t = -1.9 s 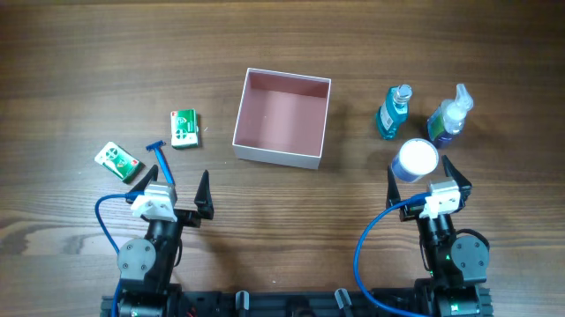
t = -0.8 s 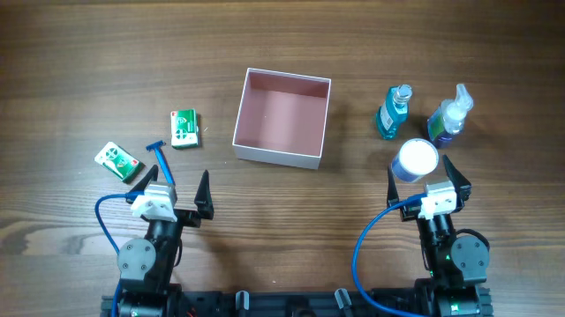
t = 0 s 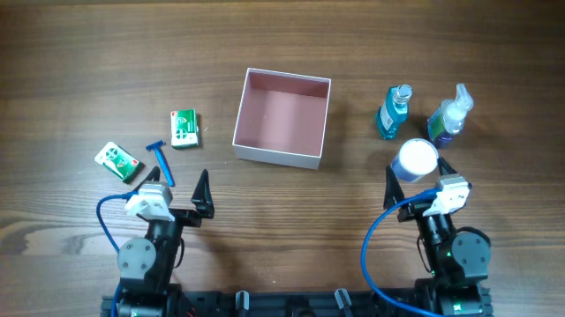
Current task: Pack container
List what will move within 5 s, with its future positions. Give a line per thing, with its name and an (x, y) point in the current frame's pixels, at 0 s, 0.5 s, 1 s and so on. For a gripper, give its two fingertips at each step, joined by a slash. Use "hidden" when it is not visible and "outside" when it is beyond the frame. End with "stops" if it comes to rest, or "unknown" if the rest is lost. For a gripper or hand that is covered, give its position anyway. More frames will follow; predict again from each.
white box with pink interior: (282, 118) (282, 118) (282, 118) (282, 118) (282, 118) (284, 119) (286, 122) (288, 124) (291, 125) stops
robot's left gripper: (159, 169)/(204, 172) (152, 160)/(199, 157) (166, 160)/(209, 153) (186, 157)/(195, 155) stops
robot's right gripper: (390, 167)/(437, 160) (393, 144)/(442, 136) (393, 135)/(407, 133) (335, 130)/(335, 130) (313, 148)/(314, 147) (326, 155)/(327, 155) (322, 137)/(323, 137) (318, 150)/(318, 150) (324, 150)/(324, 150) (333, 102)/(333, 102) (345, 116)/(345, 115)

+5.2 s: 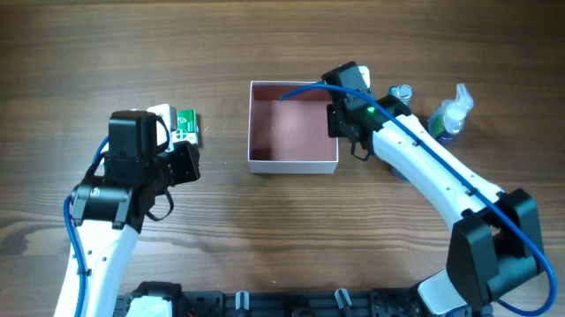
white box with pink interior: (293, 127) (293, 127) (281, 127) stops
teal mouthwash bottle: (393, 113) (393, 113) (393, 113) (393, 113) (393, 113) (393, 113) (393, 113) (393, 113) (379, 104) (363, 93) (313, 97)
robot's right gripper: (350, 117)/(350, 117) (342, 117)/(343, 117) (326, 114)/(327, 114) (321, 109)/(342, 106) (389, 97)/(438, 103) (381, 113)/(423, 116) (386, 106)/(409, 106) (390, 106)/(406, 106) (390, 105)/(406, 105) (375, 91)/(392, 90) (292, 99)/(310, 96)

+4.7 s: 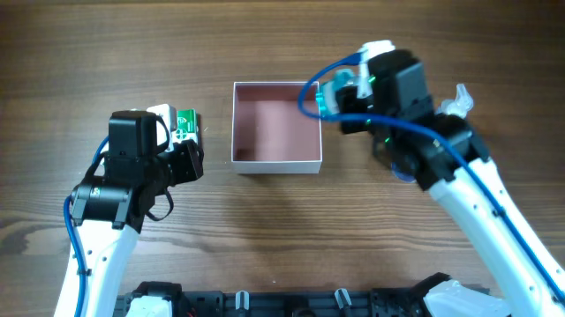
teal mouthwash bottle: (336, 93) (298, 100) (273, 110) (269, 117) (267, 112) stops
robot's right gripper: (335, 94)/(354, 92) (283, 104)/(301, 103) (269, 93)/(286, 92) (262, 99)/(278, 98) (263, 97)/(279, 97) (263, 94)/(279, 93) (257, 97)/(283, 94) (255, 109)/(283, 104) (286, 95)/(334, 90) (458, 80)/(512, 101) (446, 104)/(494, 116)

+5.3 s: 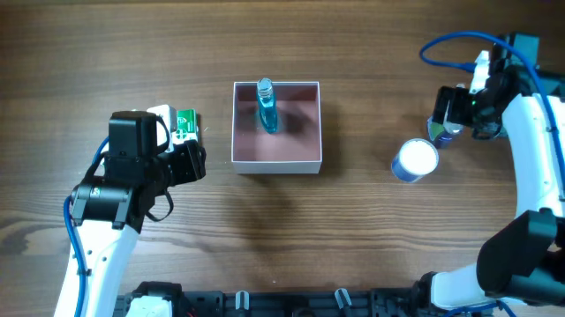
robot's right gripper: (435, 115)/(480, 124) (433, 109)/(477, 115) (437, 113)/(470, 117) (443, 116)/(463, 118) (445, 116)/(462, 119) (437, 110)/(472, 114) (440, 101)/(473, 105) (436, 107)/(466, 111) (441, 107)/(461, 110) stops

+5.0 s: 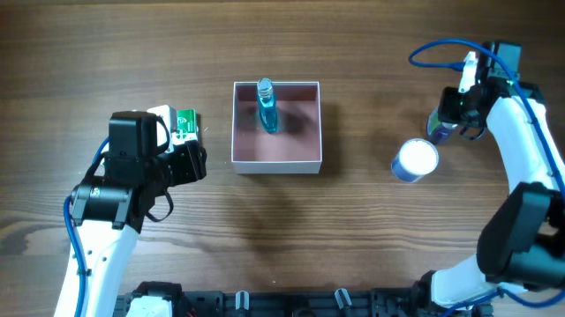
purple soap pump bottle: (447, 118) (435, 100) (372, 104) (309, 109) (304, 107) (299, 106) (295, 105) stops
robot's right gripper: (443, 110)/(461, 112) (427, 98)/(447, 99) (344, 100)/(366, 97) (306, 97)/(326, 97) (296, 92)/(314, 93) (289, 94)/(307, 95) (287, 98)/(307, 99) (277, 99)/(317, 99) (277, 99)/(320, 98) (293, 103)/(338, 101) (452, 93)/(493, 129)

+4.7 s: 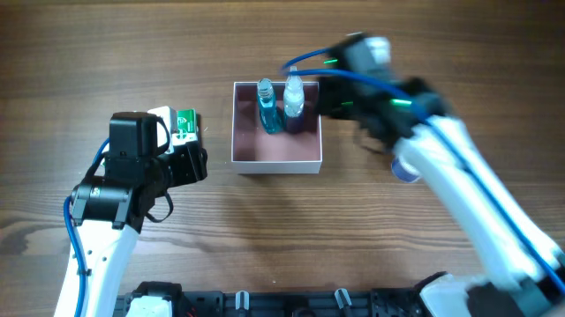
blue round tub with white top: (414, 160) (414, 160) (414, 160) (414, 161) (411, 160) (408, 159) (387, 119) (344, 119) (305, 130) (305, 136) (305, 136)
robot's right gripper: (334, 89)/(385, 96) (445, 109)/(484, 142) (410, 140)/(447, 166) (395, 150)/(430, 171) (394, 151)/(423, 168) (394, 151)/(423, 168) (379, 109)/(413, 120) (299, 116)/(336, 112) (290, 130)/(325, 125) (290, 137)/(323, 132) (290, 137)/(323, 132)

